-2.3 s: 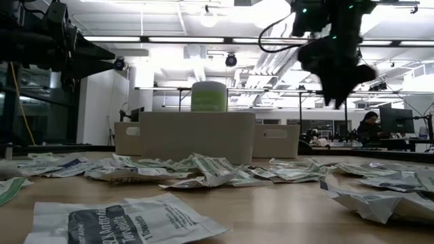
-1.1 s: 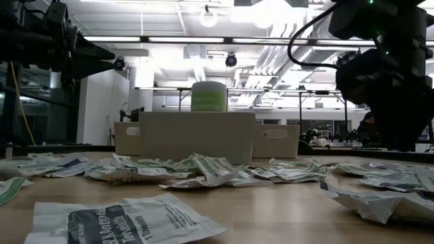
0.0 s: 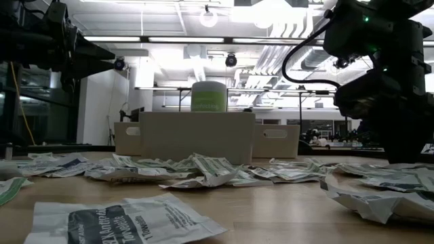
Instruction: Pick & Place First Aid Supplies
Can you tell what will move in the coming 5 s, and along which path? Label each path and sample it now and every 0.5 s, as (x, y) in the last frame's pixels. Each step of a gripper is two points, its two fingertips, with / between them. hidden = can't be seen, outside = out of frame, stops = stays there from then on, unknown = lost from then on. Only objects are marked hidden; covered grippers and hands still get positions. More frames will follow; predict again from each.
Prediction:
white wipe packet: (400, 167) (389, 150) (341, 111) (291, 98) hidden (282, 123) hidden hidden hidden hidden hidden
robot's right gripper: (400, 171)/(405, 172) (395, 158)/(395, 158) (336, 105)/(336, 105) (288, 93)/(288, 93) (275, 117)/(275, 117) (274, 124)/(279, 125) (305, 103)/(314, 105) (354, 109)/(366, 112) (382, 136)/(397, 140) (372, 158)/(389, 161) (377, 174)/(391, 175)

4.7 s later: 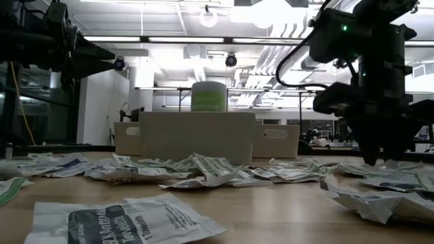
white antiseptic towelette packet: (395, 166) (392, 164) (368, 158) (342, 141) (293, 101) (245, 93) hidden hidden hidden hidden hidden
robot's right gripper: (373, 166)/(389, 168) (380, 175)/(388, 175) (377, 170)/(377, 170) (348, 139)/(348, 139) (272, 88)/(272, 88) (231, 83)/(231, 83) (218, 113)/(218, 113) (221, 117)/(224, 120) (263, 106)/(272, 110) (337, 125)/(350, 125) (357, 157)/(373, 158)

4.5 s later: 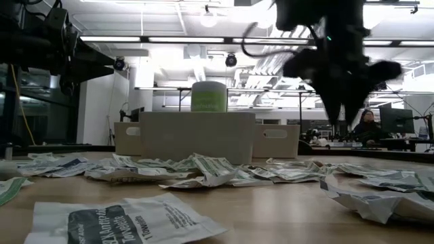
white antiseptic towelette packet: (355, 168) (355, 167) (354, 167) (351, 161) (327, 131) (280, 94) (264, 80) (240, 90) hidden hidden hidden
robot's right gripper: (337, 125)/(350, 125) (357, 157)/(373, 158) (366, 175)/(380, 177) (375, 176)/(375, 176) (343, 128)/(343, 128) (291, 96)/(291, 96) (277, 83)/(277, 83) (251, 89)/(251, 89) (229, 109)/(229, 109) (230, 113)/(230, 113) (234, 107)/(241, 111)

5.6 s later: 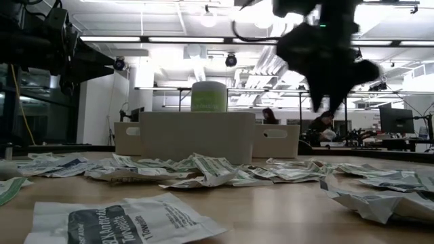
white antiseptic towelette packet: (419, 173) (419, 173) (419, 173) (420, 172) (403, 155) (330, 102) hidden hidden hidden hidden hidden
robot's right gripper: (320, 112)/(333, 116) (417, 155)/outside (421, 180)/outside outside (401, 162)/(401, 162) (312, 92)/(312, 92) (246, 92)/(246, 92) (223, 114)/(223, 114) (223, 112)/(224, 113) (247, 93)/(254, 97) (327, 111)/(333, 117)

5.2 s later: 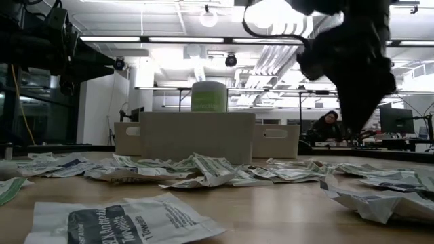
green and white wipe packet: (366, 171) (366, 171) (367, 170) (370, 167) (317, 121) (289, 78) (288, 94) (275, 113) hidden hidden hidden
robot's right gripper: (350, 127)/(356, 132) (355, 152)/(361, 156) (371, 179)/(376, 179) (372, 178)/(372, 178) (319, 117)/(319, 117) (299, 80)/(299, 80) (296, 94)/(296, 94) (278, 114)/(278, 114) (278, 129)/(279, 130) (280, 121)/(285, 122) (315, 108)/(320, 110)

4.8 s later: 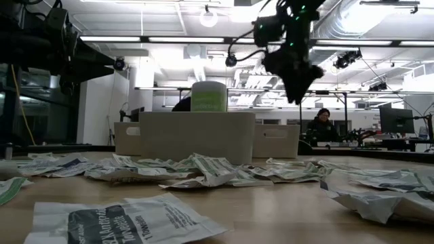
wrapped adhesive bandage: (315, 166) (315, 166) (315, 166) (316, 167) (317, 167) (320, 164) (306, 128) (274, 82) (202, 26) hidden hidden
robot's left gripper: (114, 71)/(114, 62) (114, 71)/(114, 62) (114, 71)/(114, 62) (114, 71)/(114, 62) (114, 71)/(114, 62) (114, 71)/(114, 62) (114, 71)/(114, 62) (114, 71)/(114, 62) (114, 69)/(115, 61) (113, 32)/(108, 19) outside
robot's right gripper: (293, 103)/(299, 105) (323, 130)/(324, 131) (316, 138)/(313, 141) (314, 157)/(312, 157) (317, 174)/(317, 172) (317, 171)/(317, 171) (299, 107)/(299, 107) (279, 59)/(279, 59) outside outside outside

